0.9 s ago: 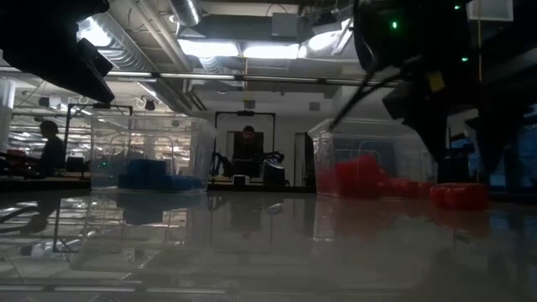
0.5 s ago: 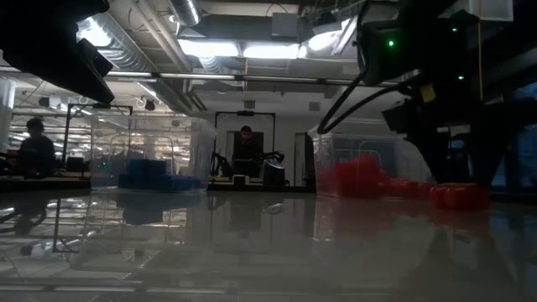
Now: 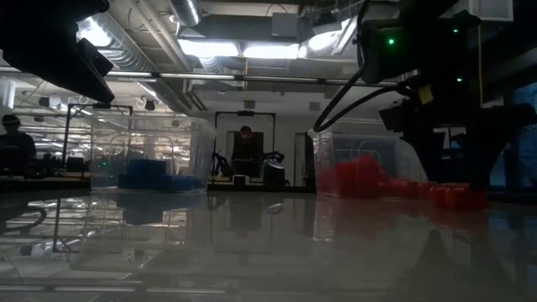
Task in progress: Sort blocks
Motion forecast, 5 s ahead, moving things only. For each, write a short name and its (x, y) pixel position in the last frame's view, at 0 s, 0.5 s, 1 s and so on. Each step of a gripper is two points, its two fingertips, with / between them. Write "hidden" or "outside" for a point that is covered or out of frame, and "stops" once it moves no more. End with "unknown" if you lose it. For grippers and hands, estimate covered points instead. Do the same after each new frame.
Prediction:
red block: (459, 196) (456, 196) (457, 197) (459, 197) (431, 159) (395, 112) (368, 103) (354, 111) (350, 130) (346, 149) (345, 157)
robot's left gripper: (113, 100)/(113, 100) (113, 100)/(113, 100) (113, 100)/(113, 99) (113, 100)/(113, 99) (113, 99)/(113, 99) (113, 99)/(113, 99) (113, 99)/(113, 99) (113, 99)/(113, 99) (124, 84)/(123, 84) (185, 91)/(185, 91) (183, 94)/(183, 94)
robot's right gripper: (478, 192)/(435, 182) (478, 210)/(435, 195) (475, 214)/(432, 200) (478, 215)/(443, 204) (463, 201)/(429, 191) (404, 127)/(380, 121) (359, 101)/(351, 93) (352, 108)/(350, 98) (350, 80)/(345, 76) (336, 59)/(323, 60) (354, 53)/(343, 57)

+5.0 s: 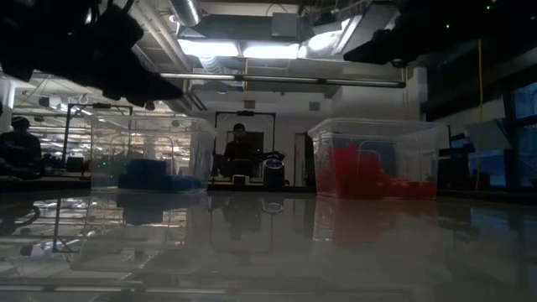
robot's left gripper: (183, 94)/(183, 94) (172, 92)/(172, 92) (162, 91)/(162, 91) (154, 85)/(154, 85) (143, 75)/(143, 75) (137, 72)/(137, 72) stops
robot's right gripper: (354, 53)/(343, 57) (355, 55)/(351, 56) (391, 67)/(388, 67) (424, 67)/(420, 67) (416, 88)/(414, 87) (418, 91)/(415, 91) stops

